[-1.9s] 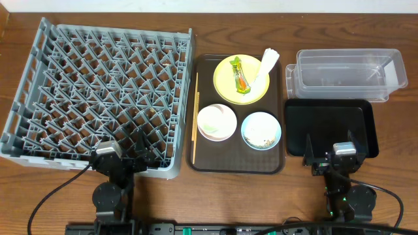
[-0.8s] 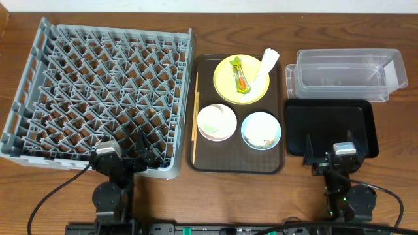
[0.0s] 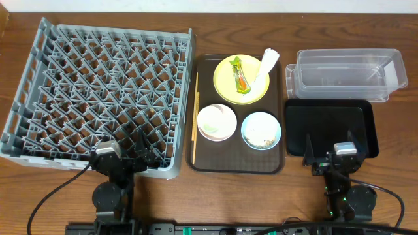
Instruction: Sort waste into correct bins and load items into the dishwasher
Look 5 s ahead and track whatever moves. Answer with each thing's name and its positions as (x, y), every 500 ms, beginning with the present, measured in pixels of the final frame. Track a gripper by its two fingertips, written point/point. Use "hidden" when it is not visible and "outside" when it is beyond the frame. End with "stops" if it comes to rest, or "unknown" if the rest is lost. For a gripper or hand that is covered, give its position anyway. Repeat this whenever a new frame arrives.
green and orange snack wrapper: (240, 75) (240, 75) (240, 75) (240, 75) (240, 75) (240, 75) (259, 76) (292, 77) (325, 78) stops
robot's left gripper: (109, 135)/(141, 130) (111, 138)/(143, 131) (110, 130)/(143, 121) stops
robot's right gripper: (308, 135)/(346, 132) (309, 132)/(345, 133) (312, 105)/(348, 108) (303, 99)/(337, 100) (267, 92)/(298, 85) (242, 65)/(267, 58) (229, 88)/(241, 85) (250, 69)/(250, 69) (335, 74)/(335, 74) (299, 48)/(322, 65) (243, 70)/(263, 74)

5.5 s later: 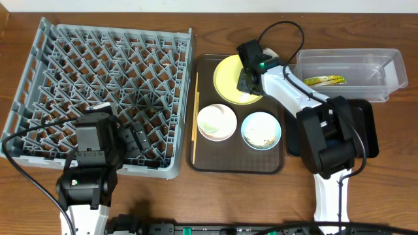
green and orange snack wrapper: (324, 81) (324, 81) (323, 77) (321, 74) stops
white paper napkin: (261, 74) (306, 73) (335, 84) hidden (341, 88) stops
light blue bowl: (261, 131) (261, 131) (261, 131) (261, 131) (261, 131) (261, 131) (263, 131) (263, 131) (275, 123) (301, 120) (316, 123)
rice and food scraps: (261, 134) (261, 134) (261, 134) (261, 134) (261, 134) (261, 134) (262, 135) (263, 135) (276, 127) (305, 127) (321, 136)
robot's right gripper: (252, 86)/(253, 86) (299, 52)/(299, 52) (334, 61)/(346, 75) (317, 74)/(338, 86) (276, 109)/(298, 110) (237, 134)/(253, 130) (245, 140)/(248, 140) (249, 137)/(249, 137) (254, 118)/(254, 118) (295, 112)/(295, 112) (316, 115)/(316, 115)

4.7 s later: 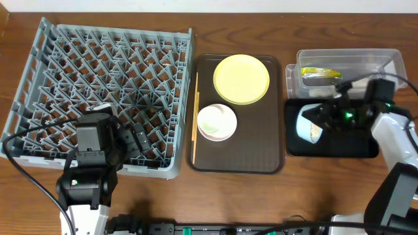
light blue bowl: (310, 123) (320, 123) (328, 122) (335, 121) (343, 120) (321, 115) (304, 111) hidden hidden (243, 86) (244, 87)
rice and food scraps: (315, 131) (325, 140) (327, 139) (330, 138) stops
robot's right gripper: (304, 114)/(304, 114) (322, 113)/(322, 113) (342, 107)/(342, 107) (354, 107)/(354, 107) (349, 109)/(349, 109) (330, 107)/(330, 107) (287, 97)/(287, 97) (253, 73)/(253, 73) (235, 95)/(235, 95) (228, 102)/(238, 95) (212, 100)/(219, 95)

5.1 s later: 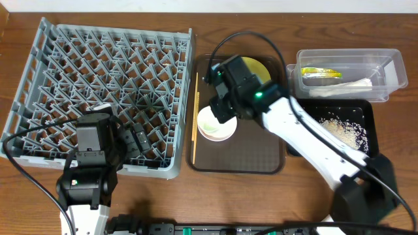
white cup: (211, 119) (211, 120) (212, 122) (213, 121) (220, 107) (232, 87) (226, 85) (212, 85) (206, 85) (204, 86) (204, 88)
robot's left gripper: (111, 133)/(144, 124) (111, 133)/(144, 124) (111, 133)/(144, 124) (111, 133)/(144, 124) (111, 133)/(144, 124) (111, 133)/(144, 124) (140, 100)/(167, 95) (185, 82)/(194, 97) (192, 89)/(194, 112) (191, 88)/(194, 110) (198, 85)/(199, 110)
robot's right gripper: (213, 108)/(220, 104) (219, 116)/(220, 115) (221, 118)/(221, 117) (221, 117)/(221, 117) (232, 92)/(232, 92) (248, 82)/(248, 82) (239, 82)/(239, 82) (224, 81)/(224, 81) (220, 80)/(220, 80) (217, 83)/(217, 83) (217, 84)/(217, 84)

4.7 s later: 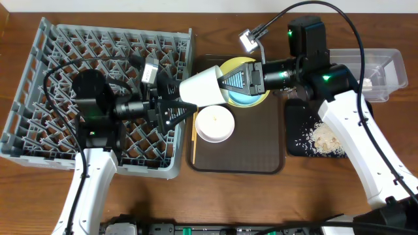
white cup: (204, 87) (204, 88) (203, 89) (203, 89) (203, 89) (203, 89) (201, 85) (197, 79) (174, 84) (154, 97) (144, 107)
robot's left gripper: (191, 85)/(194, 108) (202, 88)/(202, 111) (202, 88)/(202, 109) (201, 87)/(203, 108) (201, 88)/(202, 107) (201, 89)/(202, 107) (201, 87)/(203, 105) (193, 82)/(201, 92) (168, 86)/(184, 86) (142, 106)/(163, 102) (134, 116)/(155, 112)
robot's right gripper: (217, 83)/(217, 83) (217, 84)/(217, 84) (217, 85)/(217, 85) (216, 87)/(216, 87) (216, 87)/(216, 87) (216, 87)/(216, 87) (215, 87)/(218, 88) (242, 66)/(247, 68) (257, 78)/(265, 81) (278, 93)/(290, 94) (284, 95)/(297, 96)

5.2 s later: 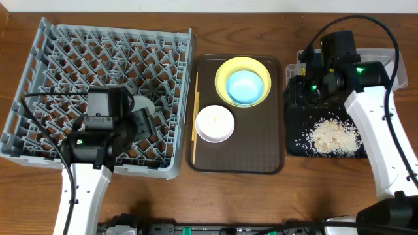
white cup: (141, 109) (138, 118) (138, 122) hidden (141, 133) hidden (141, 132) stops
robot's left gripper: (131, 119)/(153, 114) (127, 129)/(150, 123) (131, 134)/(153, 129) (133, 137)/(158, 131) (130, 110)/(161, 104) (192, 102)/(222, 107) (222, 130)/(243, 139) (228, 135)/(241, 141) (230, 138)/(238, 142) (229, 136)/(239, 140) (231, 137)/(235, 139)
robot's right gripper: (284, 95)/(297, 96) (284, 95)/(298, 96) (284, 95)/(298, 96) (284, 96)/(298, 97) (281, 97)/(301, 98) (290, 95)/(323, 102) (307, 94)/(340, 106) stops

